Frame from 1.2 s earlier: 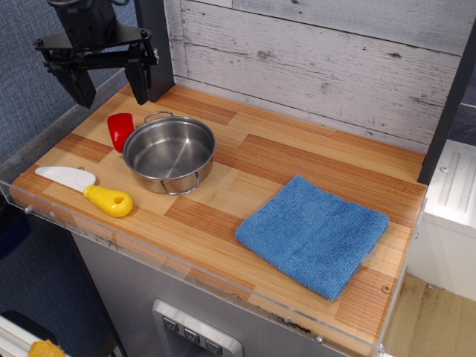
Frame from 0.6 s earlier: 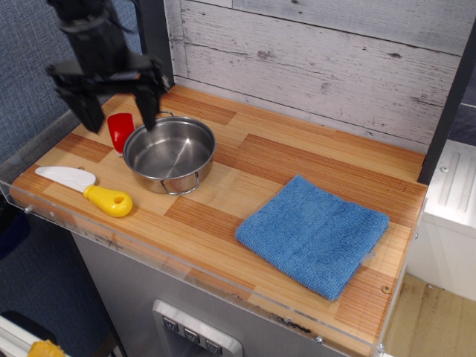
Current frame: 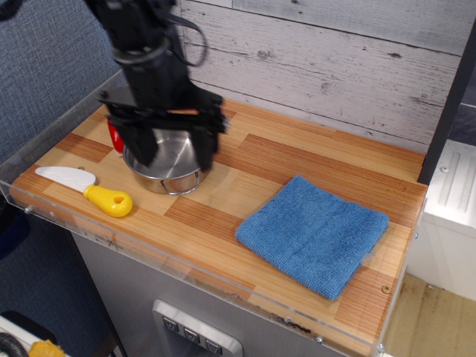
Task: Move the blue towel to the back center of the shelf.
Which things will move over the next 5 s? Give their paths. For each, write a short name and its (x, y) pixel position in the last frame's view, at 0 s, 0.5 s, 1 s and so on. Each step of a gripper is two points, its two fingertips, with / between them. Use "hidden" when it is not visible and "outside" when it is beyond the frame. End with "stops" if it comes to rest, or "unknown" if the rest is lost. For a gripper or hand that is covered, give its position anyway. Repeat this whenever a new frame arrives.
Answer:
blue towel: (312, 234) (312, 234) (312, 234) (312, 234) (313, 234) (315, 226) (318, 194) (311, 160) (286, 142) (271, 140) (268, 142)
black robot gripper: (147, 166)/(205, 172) (210, 197)/(270, 217) (250, 218)/(308, 244) (273, 218)/(328, 242) (275, 222)/(328, 246) (276, 220)/(328, 242) (281, 192)/(330, 210) (277, 161)/(324, 175) (253, 144)/(299, 154) (239, 142)/(284, 151) (235, 139)/(282, 144)

